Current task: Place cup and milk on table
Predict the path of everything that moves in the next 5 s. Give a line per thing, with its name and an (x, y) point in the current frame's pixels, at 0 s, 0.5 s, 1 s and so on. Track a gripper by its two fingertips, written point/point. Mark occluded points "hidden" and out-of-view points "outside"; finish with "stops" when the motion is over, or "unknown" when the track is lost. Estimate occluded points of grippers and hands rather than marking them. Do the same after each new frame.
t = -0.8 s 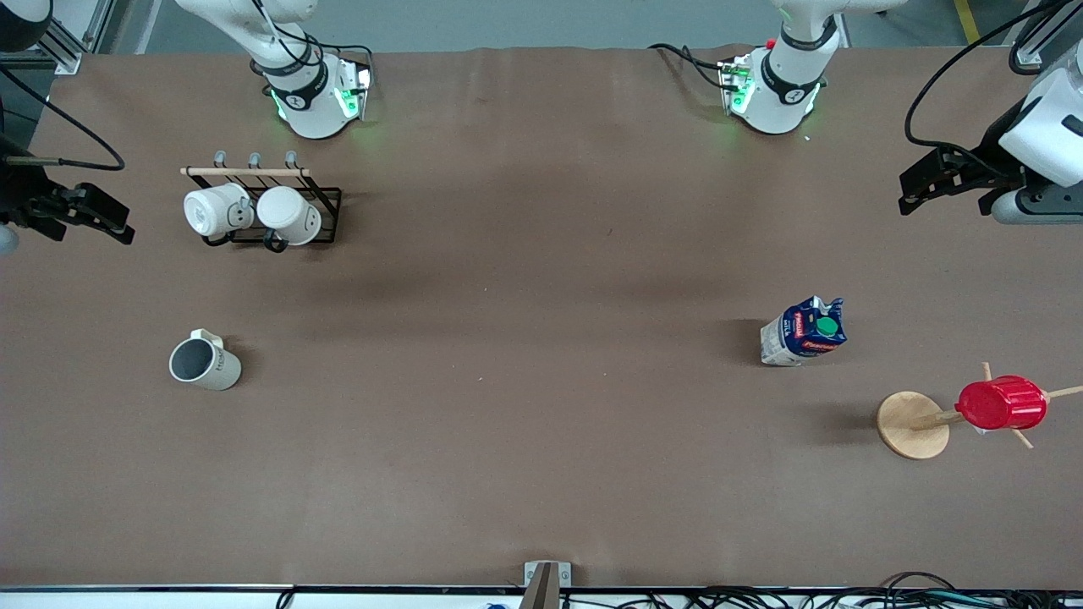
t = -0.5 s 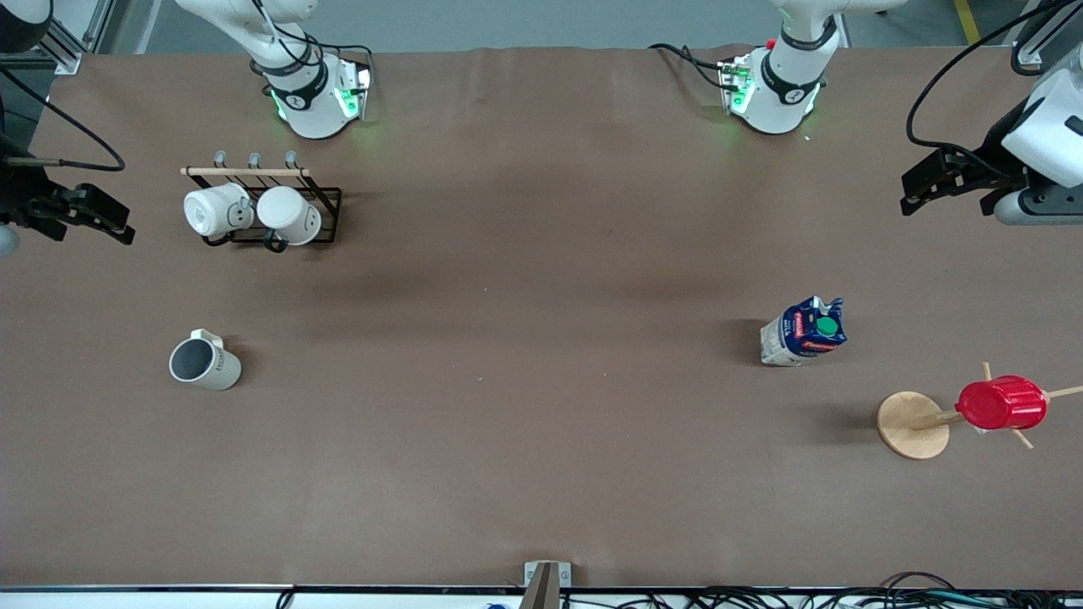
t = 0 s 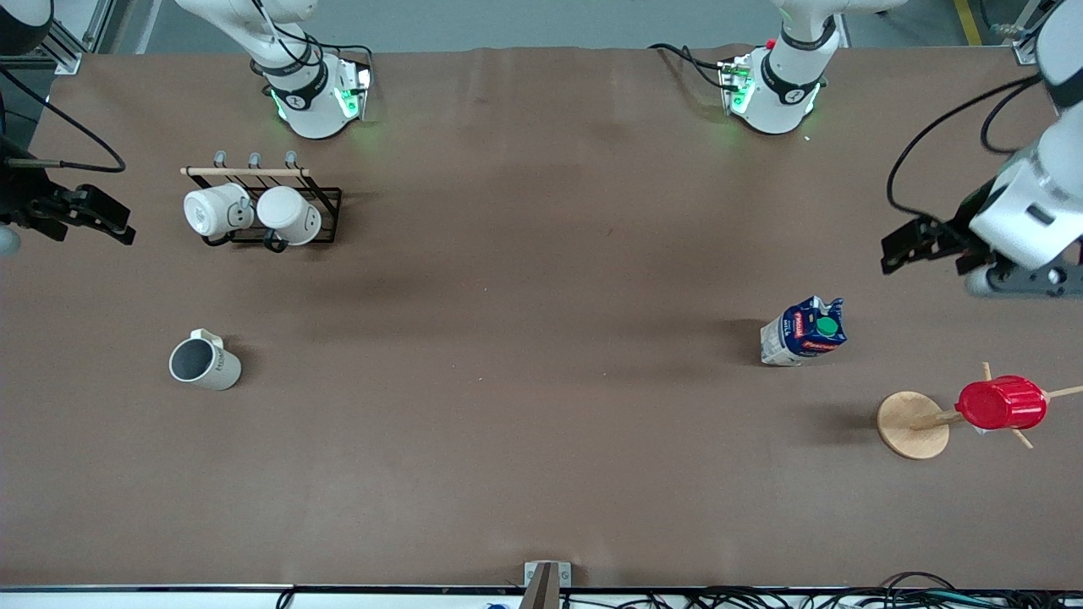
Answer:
grey-white mug: (205, 360) (205, 360) (205, 360) (205, 360) (213, 358) (232, 351) (252, 345) (353, 329) (474, 318) (509, 325) (511, 326)
blue and white milk carton: (802, 333) (802, 333) (802, 333) (802, 333) (803, 334) (804, 335) (805, 336) (789, 334) (741, 334) (665, 327) (604, 322)
robot's left gripper: (886, 271)/(955, 271) (838, 312)/(896, 313) (805, 325)/(856, 325) (803, 322)/(844, 322) (812, 321)/(833, 321) (812, 319)/(833, 319) (814, 324)/(835, 324) (808, 322)/(831, 323) (750, 321)/(773, 320) (673, 312)/(695, 309) (603, 303)/(624, 299)
robot's right gripper: (67, 235)/(130, 238) (55, 254)/(117, 257) (87, 324)/(138, 325) (129, 357)/(172, 355) (160, 363)/(196, 361) (188, 362)/(196, 361) (201, 355)/(203, 355) (327, 331)/(329, 331) (468, 312)/(470, 312) (492, 321)/(498, 323) (461, 316)/(497, 330)

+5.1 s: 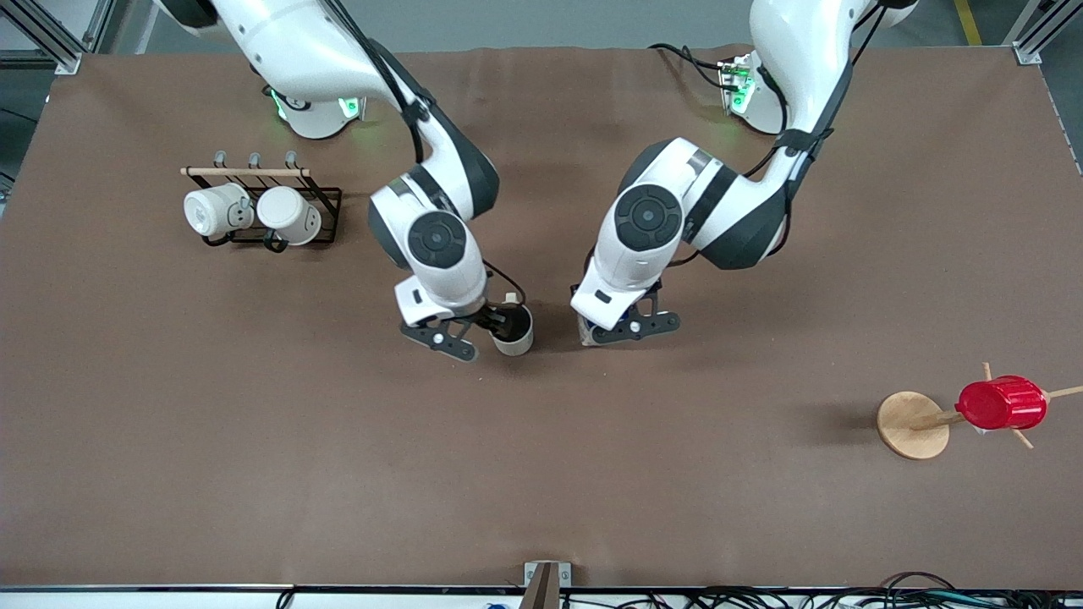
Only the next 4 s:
blue and white milk carton: (597, 321) (569, 324) stops
robot's left gripper: (598, 304)/(619, 300) (563, 305)/(584, 301) (556, 308)/(576, 304) (544, 310)/(586, 302) (611, 342)/(666, 329) (797, 322)/(868, 315) (883, 273)/(955, 279) (891, 199)/(962, 205) (886, 192)/(957, 198)
robot's right gripper: (451, 314)/(491, 330) (323, 312)/(375, 332) (152, 300)/(213, 319) (55, 265)/(120, 278) (55, 249)/(124, 257) (83, 242)/(152, 246) (76, 247)/(146, 252) (72, 253)/(142, 257) (68, 256)/(139, 260)

